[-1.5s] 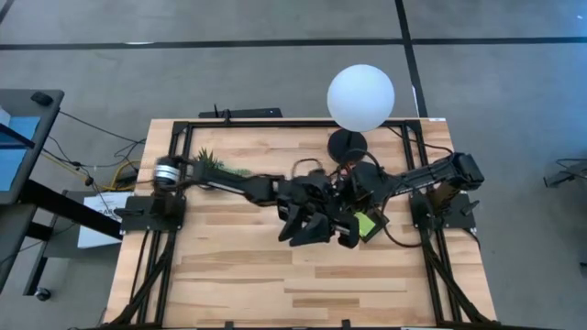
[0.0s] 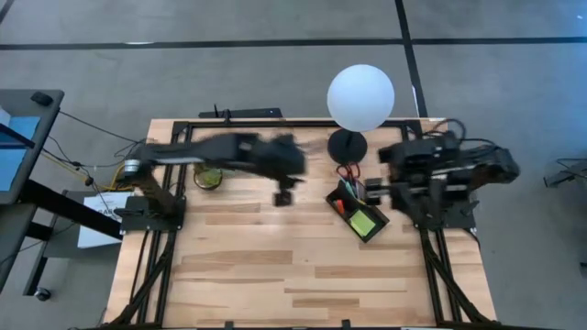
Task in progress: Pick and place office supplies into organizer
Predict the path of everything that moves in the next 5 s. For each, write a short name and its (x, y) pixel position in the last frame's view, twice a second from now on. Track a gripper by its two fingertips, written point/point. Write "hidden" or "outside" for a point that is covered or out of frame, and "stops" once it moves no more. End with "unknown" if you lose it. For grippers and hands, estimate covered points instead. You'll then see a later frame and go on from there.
robot's left gripper: (306, 176)/(306, 183) (196, 136)/(197, 143) (183, 146)/(184, 153) (182, 156)/(182, 162) (182, 155)/(181, 162) (208, 169)/(208, 176) (223, 187)/(222, 193) (228, 183)/(228, 189) stops
robot's right gripper: (432, 221)/(417, 222) (381, 174)/(378, 172) (375, 172)/(375, 168) (379, 180)/(378, 176) (384, 178)/(383, 174) (374, 175)/(374, 172) (369, 177)/(369, 175) stops

